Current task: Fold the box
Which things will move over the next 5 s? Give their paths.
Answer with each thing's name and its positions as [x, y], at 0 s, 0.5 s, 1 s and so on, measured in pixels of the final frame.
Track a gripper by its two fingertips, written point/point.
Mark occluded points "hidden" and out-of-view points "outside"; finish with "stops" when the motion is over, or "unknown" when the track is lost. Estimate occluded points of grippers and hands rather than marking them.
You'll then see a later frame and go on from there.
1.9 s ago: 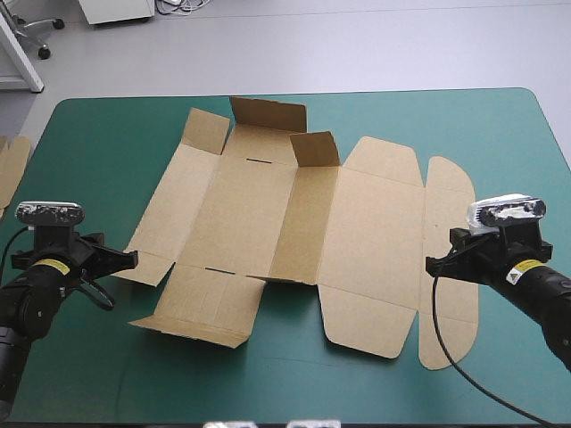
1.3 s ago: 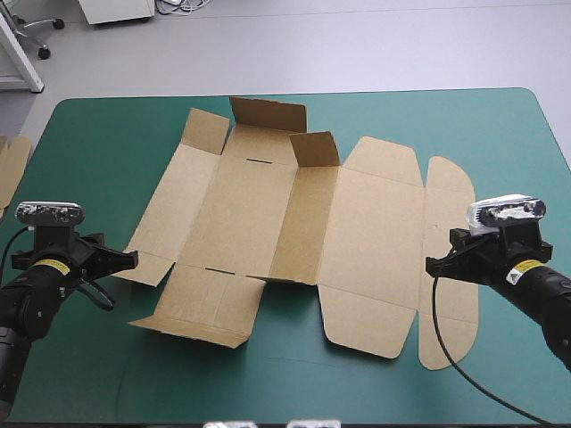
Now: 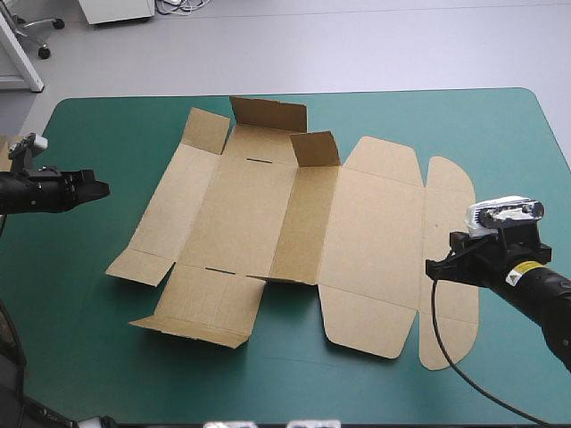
brown cardboard box: [305, 235] [305, 235] [305, 235] [305, 235] [306, 235] [314, 235] [321, 234] [323, 234] [311, 232] [295, 244] [279, 264]
left gripper: [107, 185]/[109, 193] [124, 196]/[122, 206] [141, 207]/[135, 220] [154, 215]/[146, 229] [164, 216]/[158, 223] [182, 217]/[177, 222] [193, 220]/[189, 224] [194, 219]/[190, 223] [187, 202]/[182, 207] [184, 198]/[176, 199] [186, 204]/[173, 198]

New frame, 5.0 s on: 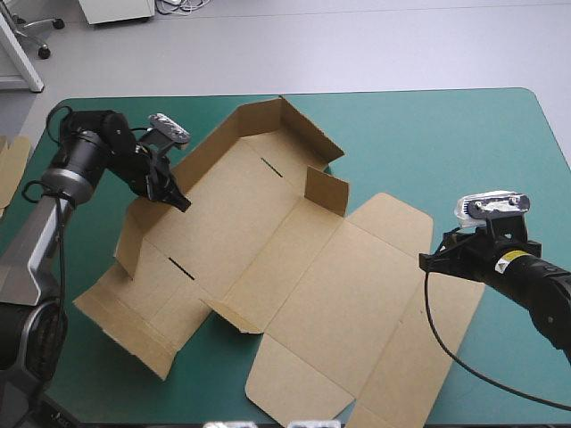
brown cardboard box: [279, 264] [271, 273] [276, 262] [278, 273] [278, 280] [277, 286] [280, 292] [286, 297] [290, 295] stops
left gripper: [186, 204]/[173, 198] [200, 209]/[181, 188] [225, 209]/[193, 171] [225, 233]/[188, 180] [223, 250]/[196, 192] [221, 260]/[194, 202] [225, 267]/[199, 209] [232, 265]/[209, 208] [238, 258]/[217, 202] stops
right gripper: [444, 235]/[501, 235] [444, 235]/[501, 235] [441, 235]/[499, 235] [436, 235]/[494, 237] [431, 235]/[489, 237] [427, 232]/[485, 236] [419, 227]/[474, 227] [407, 216]/[460, 211] [405, 190]/[455, 183] [405, 165]/[449, 160] [400, 151]/[433, 150]

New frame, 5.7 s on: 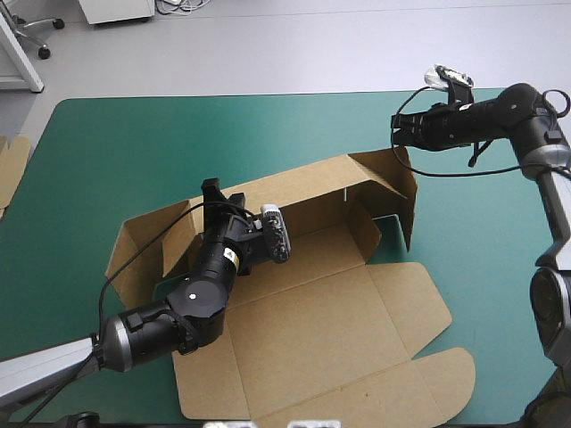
right gripper: [393, 133]/[412, 136] [392, 153]/[408, 153] [389, 182]/[403, 186] [387, 191]/[402, 203] [387, 194]/[402, 214] [395, 162]/[414, 177] [399, 151]/[417, 159] [395, 168]/[408, 173] [388, 182]/[401, 186] [380, 195]/[395, 199] [373, 205]/[390, 210]

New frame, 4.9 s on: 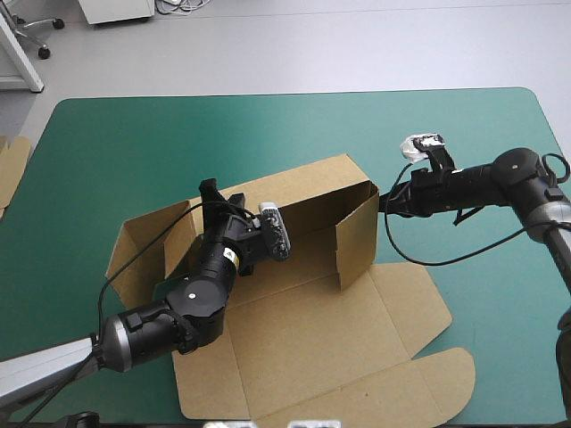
left gripper: [241, 255]/[218, 199] [241, 255]/[218, 199] [241, 255]/[217, 199] [241, 255]/[217, 199] [241, 255]/[215, 198] [240, 254]/[213, 198] [241, 255]/[214, 199] [242, 254]/[213, 197] [243, 251]/[213, 195] [245, 250]/[213, 194] [256, 250]/[213, 190]
right gripper: [374, 204]/[391, 209] [370, 209]/[386, 213] [363, 212]/[381, 217] [355, 216]/[374, 221] [346, 215]/[367, 223] [337, 212]/[358, 223] [337, 194]/[355, 209] [339, 205]/[359, 214] [339, 201]/[359, 211] [346, 195]/[358, 206] [346, 195]/[358, 206]

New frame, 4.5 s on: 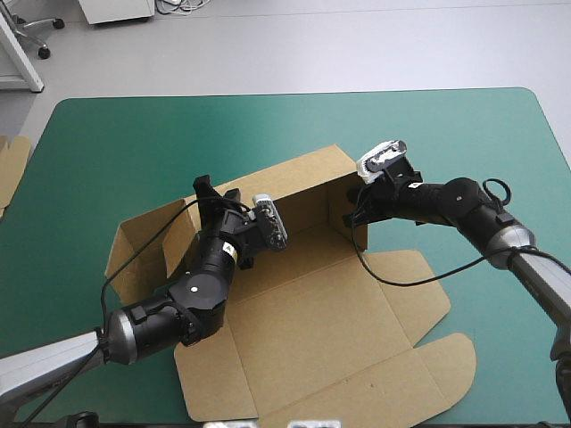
brown cardboard box: [288, 289] [293, 288] [296, 288] [298, 287] [297, 286] [297, 286] [302, 284] [308, 281] [311, 276] stops
left gripper: [244, 250]/[213, 194] [255, 250]/[213, 191] [259, 256]/[219, 193] [276, 242]/[228, 181] [162, 182]/[174, 160] [74, 144]/[129, 151] [80, 155]/[125, 161] [77, 166]/[115, 166] [76, 172]/[109, 168] stops
right gripper: [346, 195]/[358, 206] [346, 195]/[358, 206] [346, 195]/[358, 206] [347, 195]/[358, 205] [349, 193]/[360, 204] [354, 187]/[365, 196] [366, 174]/[377, 179] [367, 174]/[378, 176] [366, 174]/[378, 175] [363, 175]/[376, 175] [361, 174]/[381, 171]

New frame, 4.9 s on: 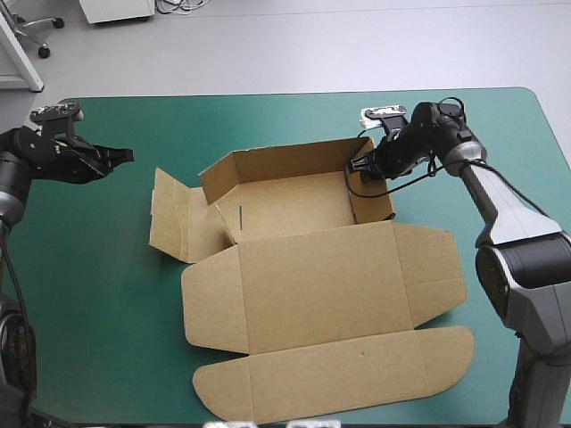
brown cardboard box: [312, 275] [312, 275] [312, 275] [312, 275] [312, 275] [323, 263] [333, 227] [326, 197] [318, 192] [329, 221] [314, 234]
left gripper: [76, 169]/[110, 167] [76, 169]/[110, 167] [76, 170]/[110, 167] [76, 170]/[110, 168] [76, 170]/[110, 168] [76, 170]/[110, 168] [87, 167]/[115, 164] [120, 161]/[133, 161] [146, 153]/[149, 158] [168, 156]/[169, 164] [177, 155]/[178, 166]
right gripper: [360, 178]/[379, 176] [362, 157]/[385, 153] [366, 173]/[390, 169] [369, 188]/[393, 184] [367, 196]/[386, 192] [383, 185]/[396, 183] [411, 155]/[420, 155] [423, 128]/[433, 128] [423, 124]/[433, 125] [418, 148]/[428, 148] [391, 159]/[402, 159]

